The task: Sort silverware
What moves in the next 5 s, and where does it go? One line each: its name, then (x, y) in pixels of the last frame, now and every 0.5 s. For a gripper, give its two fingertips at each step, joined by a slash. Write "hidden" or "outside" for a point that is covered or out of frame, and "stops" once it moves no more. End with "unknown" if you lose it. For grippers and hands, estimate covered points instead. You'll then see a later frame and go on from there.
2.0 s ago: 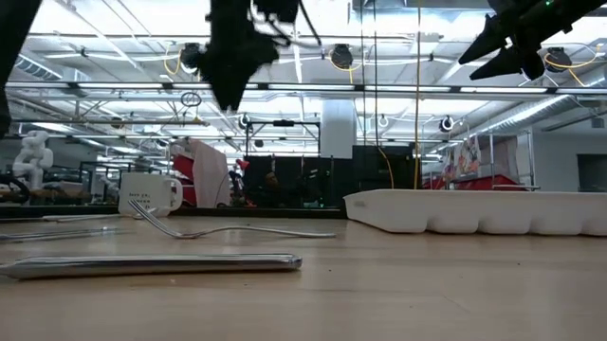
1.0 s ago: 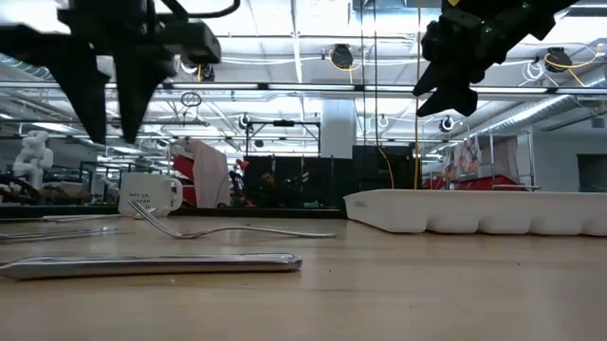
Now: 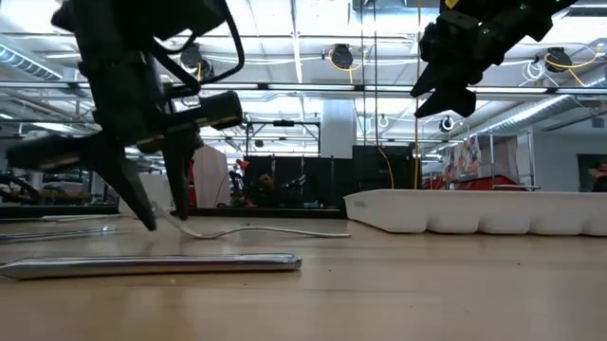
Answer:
silver fork: (249, 228) (274, 211) (314, 140) (354, 101) (384, 102) (403, 143) (406, 174) (415, 186) hidden hidden hidden
robot's left gripper: (150, 232)/(179, 223) (209, 220)/(210, 219) (249, 119)/(249, 119) (303, 71)/(303, 71) (348, 84)/(348, 84) (379, 123)/(379, 123) (385, 148)/(385, 148) (395, 164)/(395, 164) (399, 166)/(398, 167) (397, 135)/(398, 138) (247, 100)/(253, 102)
robot's right gripper: (411, 95)/(415, 114) (411, 94)/(415, 114) (407, 65)/(409, 87) (416, 50)/(418, 71) (415, 49)/(419, 72) (420, 40)/(423, 64) (420, 40)/(423, 64) (420, 40)/(423, 64) (421, 41)/(424, 64) (421, 42)/(423, 64) (425, 56)/(429, 75)

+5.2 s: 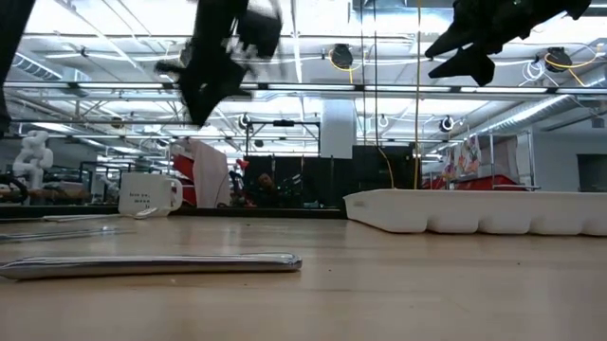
silver table knife: (82, 218) (82, 218) (82, 218) (82, 218) (117, 218) (204, 219) (254, 220) (279, 220) (279, 220) (279, 220) (285, 221)
silver spoon: (116, 216) (116, 216) (116, 216) (116, 216) (124, 216) (144, 215) (159, 215) (170, 216) stops
robot's left gripper: (195, 128)/(200, 130) (144, 168)/(149, 171) (89, 193)/(94, 196) (79, 200)/(83, 203) (51, 220)/(52, 221) (147, 224)/(148, 224) (279, 146)/(280, 146) (254, 97)/(254, 97) (232, 70)/(233, 70) (215, 79)/(216, 79) (215, 79)/(215, 79)
robot's right gripper: (425, 55)/(428, 74) (424, 56)/(427, 74) (424, 56)/(427, 75) (424, 56)/(427, 75) (424, 56)/(427, 75) (423, 55)/(426, 74) (396, 74)/(402, 91) (319, 126)/(330, 137) (292, 187)/(299, 189) (309, 224)/(314, 223) (327, 228)/(328, 228)

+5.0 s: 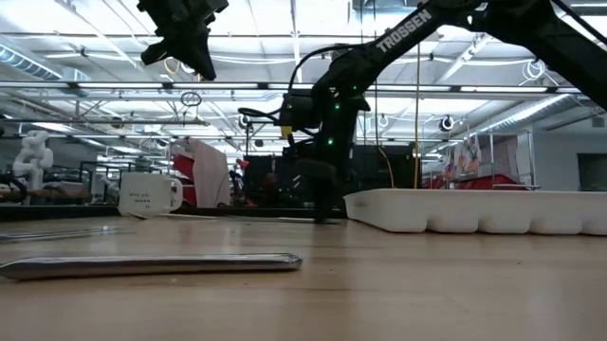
robot's left gripper: (215, 79)/(215, 79) (215, 79)/(215, 79) (214, 80)/(214, 79) (213, 80)/(213, 80) (205, 97)/(205, 97) (239, 175)/(239, 175) (258, 217)/(258, 217) (239, 192)/(239, 192) (236, 189)/(231, 192) (243, 194)/(231, 198) (238, 219)/(226, 222)
robot's right gripper: (327, 228)/(328, 228) (302, 180)/(302, 180) (301, 201)/(302, 200) (309, 210)/(312, 210) (312, 203)/(312, 203) (347, 78)/(347, 78) (370, 28)/(370, 28) (364, 32)/(364, 32) (370, 35)/(370, 35) stops

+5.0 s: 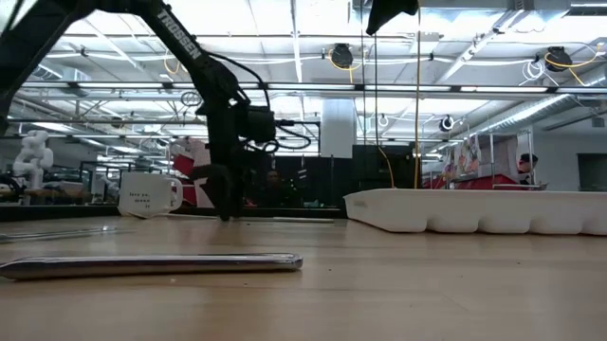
silver table knife: (276, 220) (276, 218) (272, 218) (276, 219) (276, 219) (276, 219) (279, 219) (288, 221) (297, 223) (301, 223) (304, 224)
robot's left gripper: (238, 219)/(226, 222) (234, 231)/(233, 231) (227, 211)/(227, 211) (226, 172)/(226, 172) (194, 70)/(194, 69) (176, 38)/(177, 36) stops
robot's right gripper: (370, 35)/(370, 35) (369, 34)/(369, 34) (369, 33)/(369, 33) (344, 66)/(346, 69) (281, 139)/(290, 145) (260, 192)/(270, 195) (262, 209)/(271, 210) (269, 213)/(273, 212) (285, 215)/(285, 215) (307, 180)/(306, 180) (337, 213)/(324, 213)

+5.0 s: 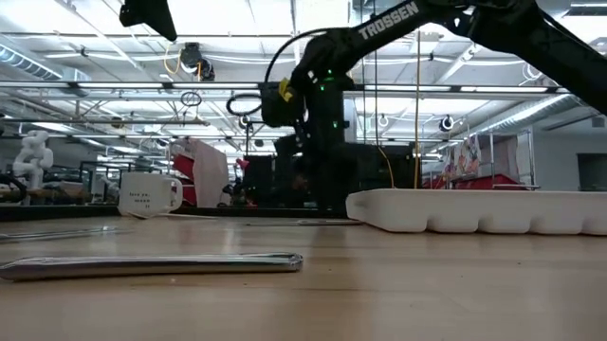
silver table knife: (304, 224) (304, 224) (287, 204) (316, 164) (392, 127) (436, 166) hidden hidden hidden hidden hidden
robot's left gripper: (176, 41)/(176, 40) (168, 66)/(169, 65) (162, 70)/(163, 69) (157, 62)/(158, 61) (158, 60)/(158, 59) (173, 53)/(174, 52) (173, 54)/(174, 52) (178, 69)/(179, 68) (146, 64)/(148, 62) (60, 106)/(66, 103) outside
robot's right gripper: (337, 213)/(324, 213) (340, 250)/(338, 249) (289, 205)/(289, 205) (312, 161)/(312, 161) (398, 128)/(398, 128) (435, 162)/(435, 162) (472, 196)/(472, 196) (463, 194)/(475, 197) (446, 189)/(464, 194) stops

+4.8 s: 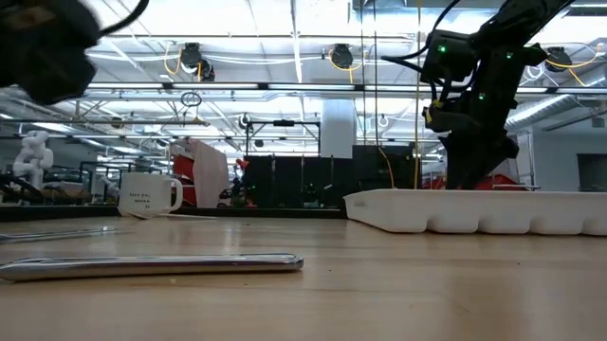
silver table knife: (43, 236) (43, 236) (43, 236) (40, 236) (55, 237) (62, 237) (66, 237) (70, 237) (70, 237) (216, 240) (341, 240)
robot's left gripper: outside outside outside outside outside (26, 237)/(26, 237) (111, 191)/(111, 191) outside outside (154, 240)/(154, 240) (161, 207)/(161, 207)
robot's right gripper: (451, 190)/(462, 193) (448, 189)/(459, 193) (448, 189)/(459, 193) (449, 189)/(460, 193) (449, 189)/(460, 193) (436, 182)/(445, 188) (409, 157)/(409, 166) (350, 138)/(345, 147) (310, 115)/(303, 125) (328, 117)/(320, 127) (375, 142)/(356, 150)

